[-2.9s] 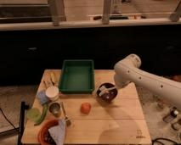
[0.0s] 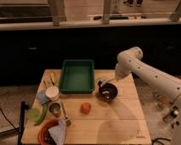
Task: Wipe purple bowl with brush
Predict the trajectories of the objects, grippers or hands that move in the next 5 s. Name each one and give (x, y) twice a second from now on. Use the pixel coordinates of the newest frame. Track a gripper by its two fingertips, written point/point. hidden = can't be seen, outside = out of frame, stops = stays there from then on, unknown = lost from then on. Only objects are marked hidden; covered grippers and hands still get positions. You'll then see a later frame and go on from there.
white dish brush: (110, 80) (111, 79) (111, 81) (115, 85) (121, 87) (118, 84) (113, 85) (117, 88) (123, 87) (121, 87) (115, 89)
robot's right gripper: (117, 80)/(117, 79) (118, 79)/(118, 78) (117, 80)/(117, 79) (119, 86)/(118, 85) (126, 87)/(126, 86) (125, 83)/(124, 82) (115, 84)/(115, 83) (121, 87)/(120, 87) (132, 87)/(131, 86) (124, 84)/(124, 83) (112, 86)/(111, 86)

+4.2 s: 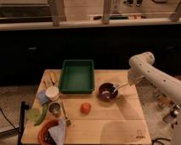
purple bowl: (108, 92) (106, 92) (105, 93) stops
white dish brush: (124, 85) (118, 87) (113, 89) (111, 90) (113, 88) (112, 87) (108, 89) (113, 90) (111, 87) (108, 88) (110, 91)
robot's right gripper: (131, 85)/(130, 85) (118, 84)/(117, 83) (112, 87)/(111, 86) (121, 88)/(121, 87) (126, 85)/(125, 85) (115, 84)/(114, 84) (112, 86)/(111, 85) (120, 88)/(119, 87) (117, 83)/(116, 83) (111, 84)/(110, 83) (114, 89)/(113, 88)

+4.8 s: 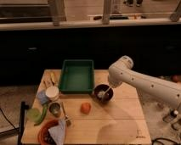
white dish brush: (107, 90) (114, 91) (112, 87) (106, 88) (109, 91) (114, 88) (110, 86) stops
robot's right gripper: (112, 87)/(111, 87) (119, 89)/(118, 88) (118, 83)/(117, 82) (110, 85)/(109, 84) (115, 88)/(114, 87) (121, 84)/(121, 84) (115, 83)/(114, 82) stops

